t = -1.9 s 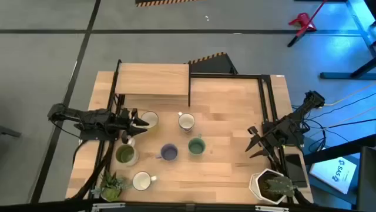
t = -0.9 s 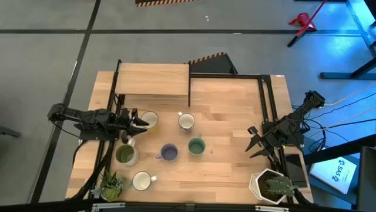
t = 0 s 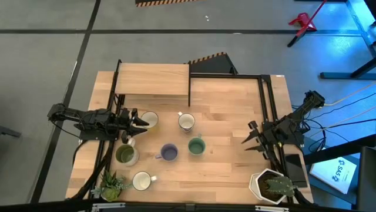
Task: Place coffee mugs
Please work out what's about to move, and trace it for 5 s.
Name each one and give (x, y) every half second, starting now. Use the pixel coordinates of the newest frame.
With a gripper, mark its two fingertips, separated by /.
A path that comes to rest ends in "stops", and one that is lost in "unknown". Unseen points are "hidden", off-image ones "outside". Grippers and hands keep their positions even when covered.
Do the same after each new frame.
robot's left gripper: (150, 125)/(148, 130) (150, 124)/(148, 129) (150, 122)/(148, 127) (149, 116)/(148, 120) (143, 107)/(141, 110) (136, 97)/(132, 102) (146, 99)/(142, 109) (144, 107)/(144, 115) (144, 109)/(148, 115) (146, 107)/(152, 112) (145, 108)/(152, 114)
robot's right gripper: (245, 150)/(242, 144) (242, 139)/(240, 134) (240, 130)/(239, 125) (240, 130)/(239, 125) (240, 130)/(239, 125) (240, 129)/(239, 124) (244, 118)/(245, 113) (256, 109)/(257, 100) (254, 103)/(260, 91) (246, 101)/(255, 91) (242, 105)/(251, 95)

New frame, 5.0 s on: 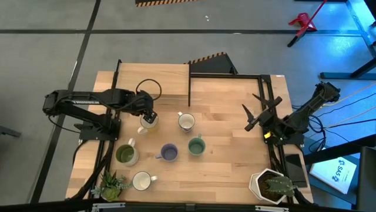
yellow mug with white handle: (149, 122) (149, 122) (149, 123) (149, 125) (149, 125) (150, 125) (153, 123) (156, 121) (159, 116) (164, 103) (169, 89)
robot's left gripper: (145, 108)/(152, 114) (143, 113)/(149, 119) (145, 120)/(147, 123) (146, 120)/(147, 121) (146, 121)/(147, 121) (147, 121)/(148, 121) (148, 121)/(148, 121) (148, 121)/(148, 121) (153, 109)/(154, 110) (155, 87)/(156, 87) (165, 77)/(165, 77)

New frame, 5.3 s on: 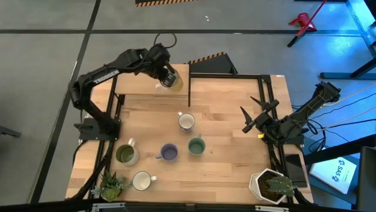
yellow mug with white handle: (172, 81) (155, 74) (142, 66) (133, 61) (136, 63) (138, 65) stops
robot's left gripper: (166, 74)/(167, 75) (149, 71)/(150, 71) (131, 61)/(132, 61) (124, 57)/(125, 58) (130, 58)/(131, 59) (133, 62)/(133, 62) (133, 61)/(135, 63) (132, 60)/(136, 62) (130, 58)/(136, 61) (132, 55)/(137, 58) (143, 55)/(147, 58)

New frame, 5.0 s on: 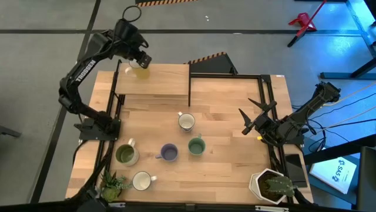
robot's left gripper: (143, 55)/(147, 58) (159, 62)/(159, 62) (164, 73)/(164, 73) (158, 73)/(158, 73) (152, 73)/(152, 73) (147, 74)/(147, 74) (131, 70)/(131, 70) (127, 69)/(127, 69) (126, 69)/(126, 69) (126, 70)/(126, 70) (141, 82)/(141, 82)
robot's right gripper: (239, 109)/(248, 99) (239, 109)/(248, 99) (239, 109)/(248, 100) (238, 110)/(246, 101) (236, 112)/(244, 102) (212, 105)/(216, 96) (171, 90)/(171, 90) (153, 75)/(153, 75) (150, 72)/(150, 72) (152, 66)/(152, 66) (161, 56)/(161, 56)

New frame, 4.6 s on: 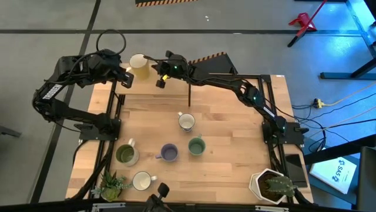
robot's left gripper: (126, 70)/(126, 70) (146, 84)/(146, 84) (136, 85)/(136, 85) (134, 79)/(134, 79) (134, 79)/(134, 79) (127, 74)/(127, 74) (126, 72)/(126, 72) (122, 70)/(122, 70) (127, 70)/(127, 70) (126, 69)/(126, 69) (120, 66)/(120, 66)
robot's right gripper: (152, 66)/(152, 66) (166, 54)/(166, 54) (194, 40)/(194, 40) (198, 45)/(198, 45) (198, 46)/(198, 46) (196, 52)/(196, 52) (193, 56)/(193, 56) (194, 57)/(194, 57) stops

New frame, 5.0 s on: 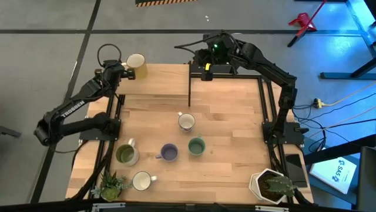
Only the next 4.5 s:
robot's left gripper: (120, 66)/(120, 66) (123, 68)/(123, 68) (133, 72)/(133, 72) (151, 74)/(151, 74) (156, 72)/(156, 72) (155, 69)/(155, 69) (153, 70)/(153, 70) (151, 71)/(151, 71) (145, 70)/(145, 70) (143, 69)/(143, 69)
robot's right gripper: (194, 59)/(194, 59) (195, 60)/(195, 60) (192, 65)/(192, 65) (192, 65)/(192, 65) (193, 65)/(193, 65) (194, 68)/(194, 68) (193, 68)/(193, 68) (193, 68)/(193, 68) (192, 67)/(192, 67) (178, 68)/(178, 68)

